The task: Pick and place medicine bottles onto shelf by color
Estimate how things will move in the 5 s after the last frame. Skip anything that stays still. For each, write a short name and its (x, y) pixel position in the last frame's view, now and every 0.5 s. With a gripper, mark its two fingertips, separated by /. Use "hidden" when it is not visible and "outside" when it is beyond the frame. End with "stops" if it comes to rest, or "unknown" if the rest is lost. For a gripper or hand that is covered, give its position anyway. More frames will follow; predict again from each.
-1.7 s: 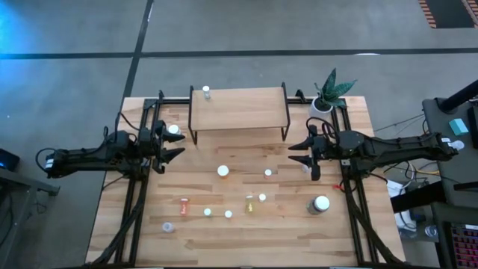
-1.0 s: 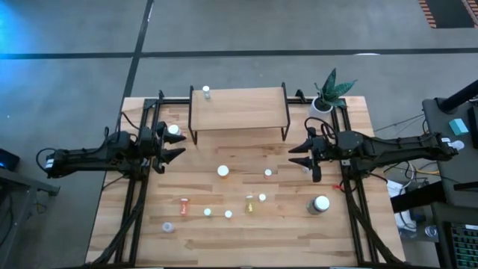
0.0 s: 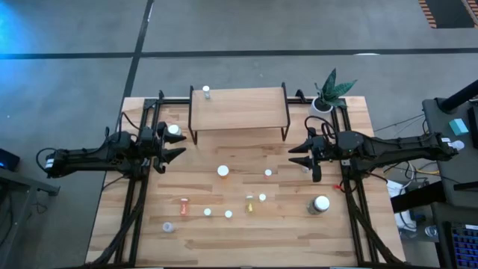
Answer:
robot's right gripper: (288, 159)/(288, 153) (288, 159)/(288, 153) (287, 160)/(287, 153) (285, 163)/(284, 152) (283, 169)/(282, 158) (275, 178)/(274, 165) (270, 180)/(271, 167) (269, 176)/(270, 164) (264, 179)/(265, 168) (263, 178)/(264, 169) (263, 176)/(264, 171)

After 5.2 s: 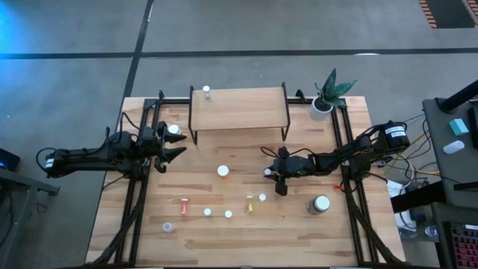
pink bottle with white cap: (267, 173) (263, 172) (258, 162) (255, 146) (254, 136) (254, 134) (254, 133) (255, 131) hidden hidden hidden
robot's right gripper: (263, 176)/(263, 171) (258, 176)/(258, 172) (253, 163)/(253, 158) (249, 145)/(250, 139) (249, 137)/(250, 131) (249, 136)/(250, 130) (250, 135)/(250, 129) (250, 126)/(251, 121) (249, 117)/(250, 111) (240, 121)/(240, 115) (245, 130)/(245, 125)

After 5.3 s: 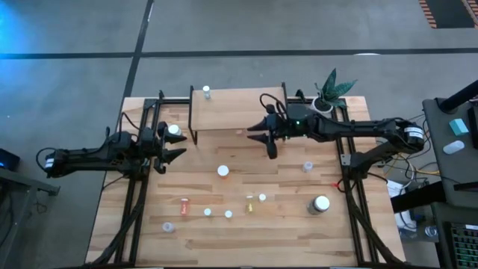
robot's right gripper: (247, 136)/(248, 130) (249, 141)/(250, 135) (249, 148)/(250, 143) (251, 155)/(253, 150) (249, 158)/(251, 153) (249, 154)/(252, 149) (250, 154)/(253, 149) (250, 155)/(253, 151) (250, 157)/(253, 153) (247, 155)/(254, 149) (245, 149)/(253, 144)

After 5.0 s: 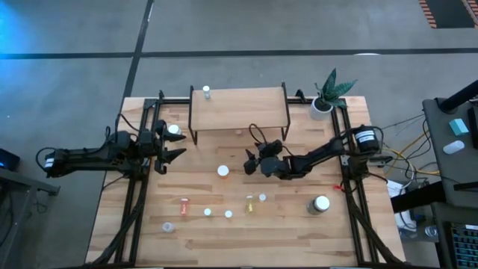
pink bottle with white cap: (238, 128) (238, 128) (238, 128) (238, 128) hidden hidden hidden hidden (238, 131) (237, 136) (236, 148)
robot's right gripper: (245, 149)/(253, 144) (233, 151)/(241, 145) (230, 147)/(239, 142) (232, 138)/(245, 133) (228, 136)/(242, 131) (233, 131)/(245, 128) (235, 132)/(242, 130) (236, 134)/(240, 132) (235, 137)/(240, 135) (234, 143)/(238, 141) (234, 153)/(239, 151)

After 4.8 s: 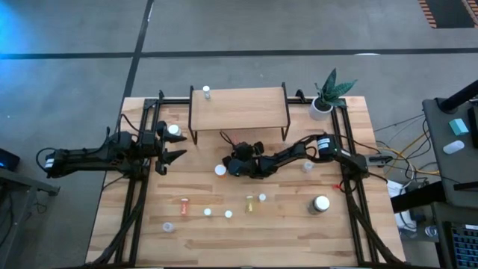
pink bottle with white cap: (237, 142) (236, 154) (236, 156) (235, 154) (235, 158) (235, 160) (235, 160) (234, 161) (234, 161) (227, 153) (214, 138)
robot's left gripper: (190, 141)/(190, 151) (189, 140)/(189, 151) (191, 146)/(190, 157) (197, 148)/(196, 159) (210, 152)/(209, 163) (226, 153)/(224, 163) (235, 154)/(233, 162) (235, 153)/(234, 158) (234, 153)/(234, 157) (229, 147)/(230, 151) (214, 132)/(215, 136)
robot's right gripper: (234, 148)/(238, 146) (236, 160)/(240, 157) (235, 160)/(239, 157) (235, 160)/(238, 156) (234, 164)/(237, 159) (233, 164)/(237, 159) (233, 164)/(237, 159) (233, 165)/(236, 160) (232, 165)/(236, 159) (232, 162)/(239, 153) (236, 157)/(244, 146)

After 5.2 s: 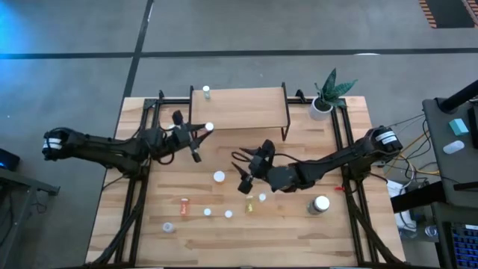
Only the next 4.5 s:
pink bottle with white cap: (208, 129) (209, 121) (212, 107) (208, 96) (209, 97) (220, 110) (224, 118) (227, 124) (231, 129) (231, 129)
robot's left gripper: (210, 125)/(212, 129) (213, 117)/(215, 121) (215, 104)/(218, 107) (210, 95)/(214, 97) (212, 93)/(216, 96) (226, 108)/(228, 112) (230, 117)/(231, 121) (232, 124)/(232, 128) (236, 129)/(236, 133) (236, 130)/(236, 134)
robot's right gripper: (232, 162)/(239, 150) (249, 161)/(253, 148) (267, 157)/(270, 145) (269, 157)/(271, 145) (271, 154)/(272, 142) (261, 136)/(260, 125) (251, 136)/(249, 125) (249, 134)/(247, 124) (235, 131)/(233, 122) (229, 132)/(226, 123)

